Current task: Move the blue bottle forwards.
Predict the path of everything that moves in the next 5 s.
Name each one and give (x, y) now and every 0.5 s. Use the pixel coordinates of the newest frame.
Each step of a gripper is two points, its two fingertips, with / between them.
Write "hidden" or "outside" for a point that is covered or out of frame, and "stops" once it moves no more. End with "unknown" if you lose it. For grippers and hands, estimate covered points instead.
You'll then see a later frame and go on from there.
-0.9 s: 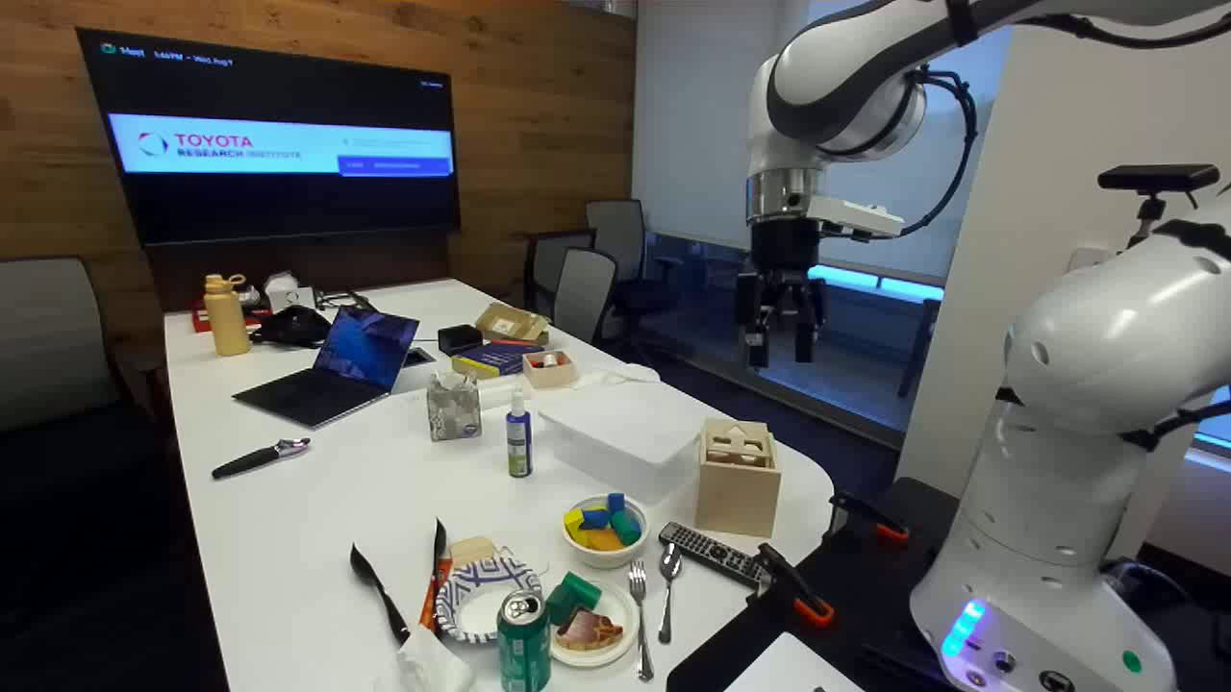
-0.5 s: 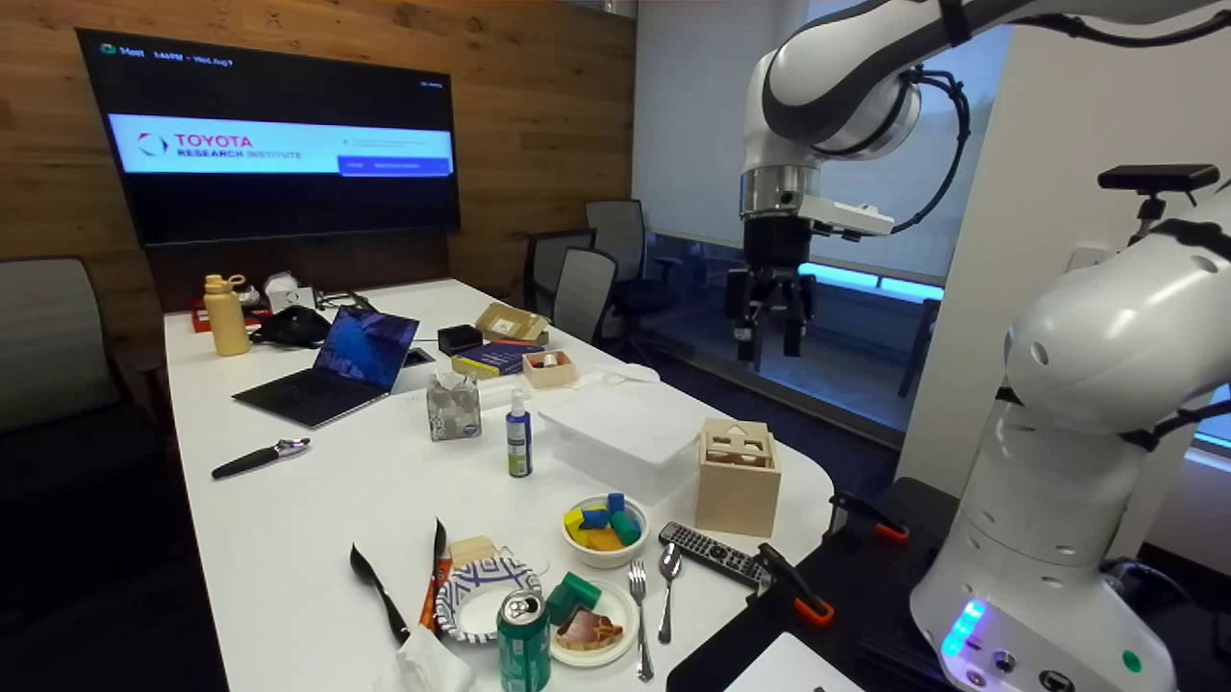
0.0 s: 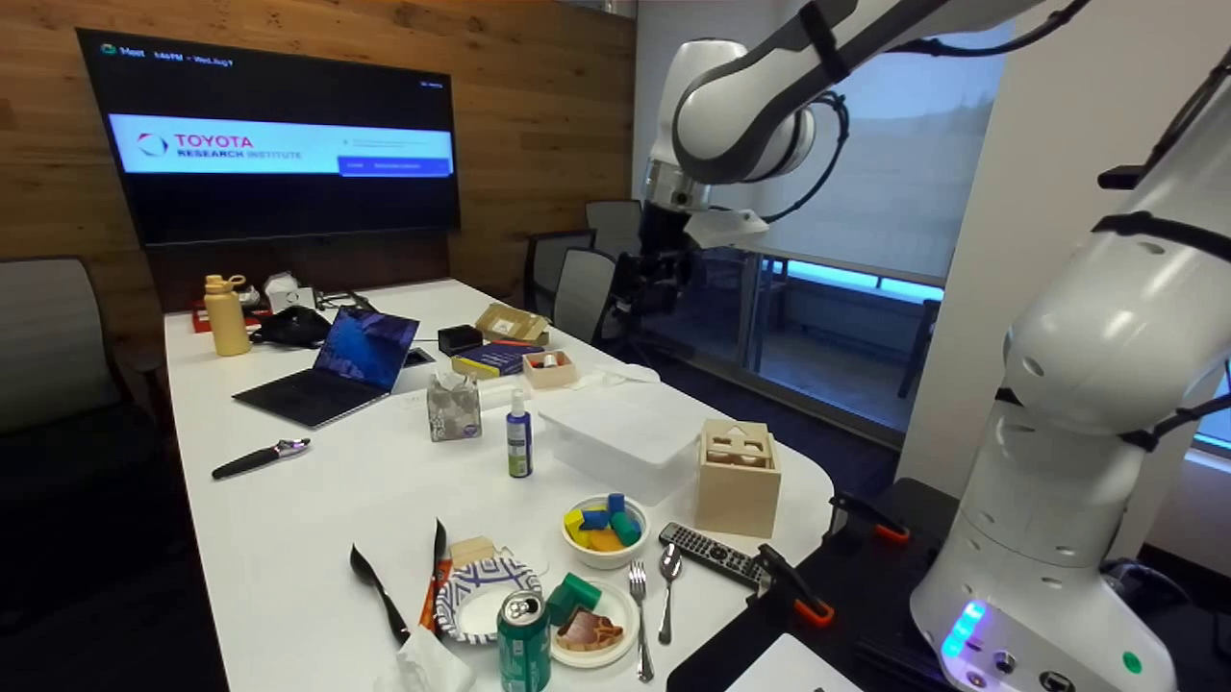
blue spray bottle: (517, 438) (517, 438) (517, 438) (517, 438) (517, 438) (518, 438) (519, 437) (523, 439) (529, 444) (533, 456) (535, 474)
gripper: (663, 313)/(626, 324) (583, 312)/(547, 328) (542, 346)/(507, 361) (529, 364)/(494, 380) (534, 377)/(498, 392) (533, 388)/(497, 402) (532, 396)/(504, 407) (523, 404)/(512, 409) (530, 412)/(518, 417) (529, 411)/(516, 416) (534, 431)/(521, 435)

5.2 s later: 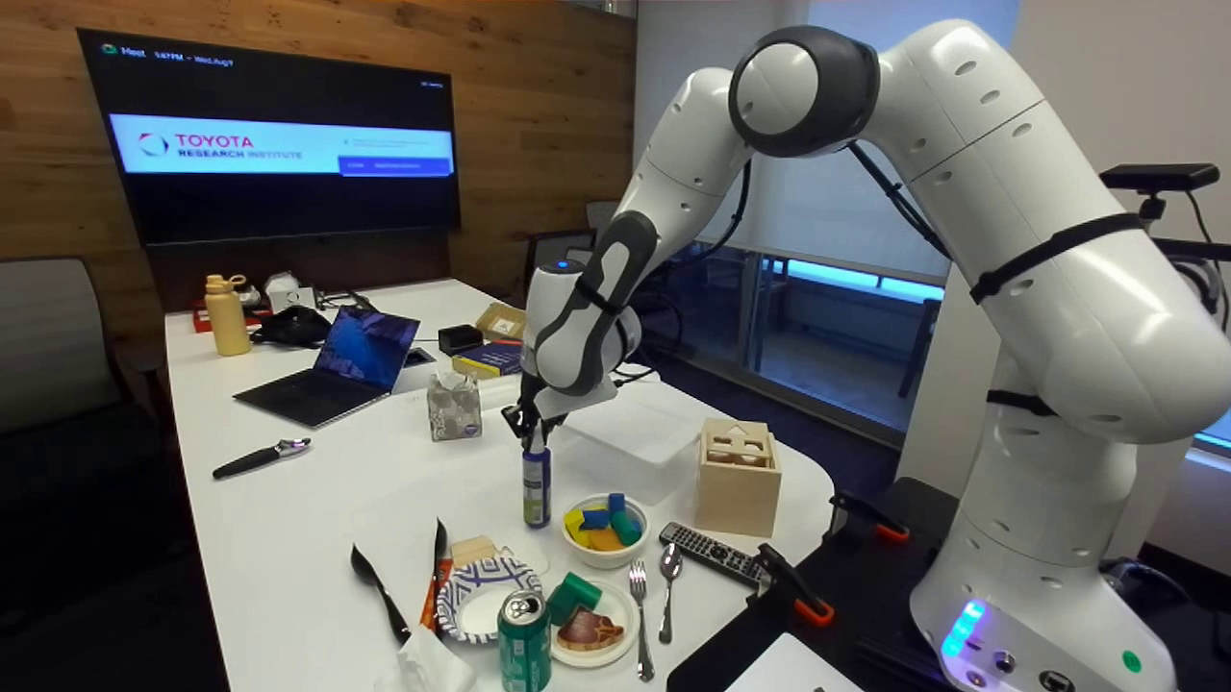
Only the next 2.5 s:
blue spray bottle: (537, 481) (554, 476) (560, 461) (550, 464) (540, 466) (533, 467)
gripper: (540, 442)/(526, 446) (555, 435)/(541, 441) (561, 424)/(547, 430) (557, 428)/(543, 433) (550, 427)/(530, 433) (551, 414)/(510, 426)

